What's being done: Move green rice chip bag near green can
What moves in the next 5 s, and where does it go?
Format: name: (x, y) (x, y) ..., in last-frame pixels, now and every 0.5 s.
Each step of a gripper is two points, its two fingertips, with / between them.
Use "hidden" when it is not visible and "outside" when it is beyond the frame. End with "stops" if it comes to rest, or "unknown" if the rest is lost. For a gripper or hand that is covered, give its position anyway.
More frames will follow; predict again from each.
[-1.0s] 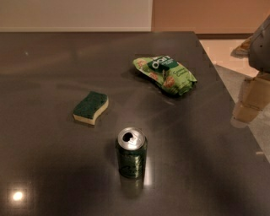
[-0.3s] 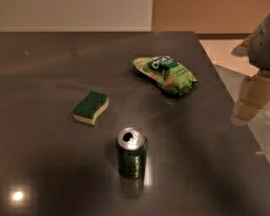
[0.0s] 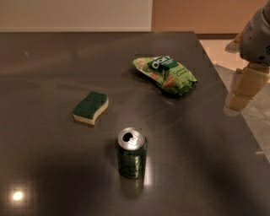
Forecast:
green rice chip bag: (165, 75) (165, 75) (165, 75) (165, 75) (165, 75) (165, 75) (165, 73) (167, 72) (165, 72) (166, 81) (166, 96)
robot gripper: (230, 112)/(227, 49) (216, 99)/(217, 46) (200, 89)/(206, 45) (190, 86)/(198, 48) (181, 85)/(191, 53) (177, 86)/(186, 59) (175, 86)/(181, 66) (178, 85)/(182, 69) (178, 85)/(182, 68) (183, 94)/(186, 74) (186, 110)/(188, 86)

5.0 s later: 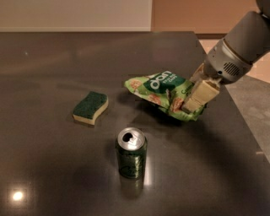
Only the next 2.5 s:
green rice chip bag: (166, 96) (162, 110) (158, 122) (156, 129) (155, 132) (154, 133)
robot gripper: (186, 110)/(188, 86) (184, 127)/(186, 99) (182, 140)/(183, 109) (180, 147)/(181, 116) (179, 151)/(181, 119) (178, 152)/(180, 120)

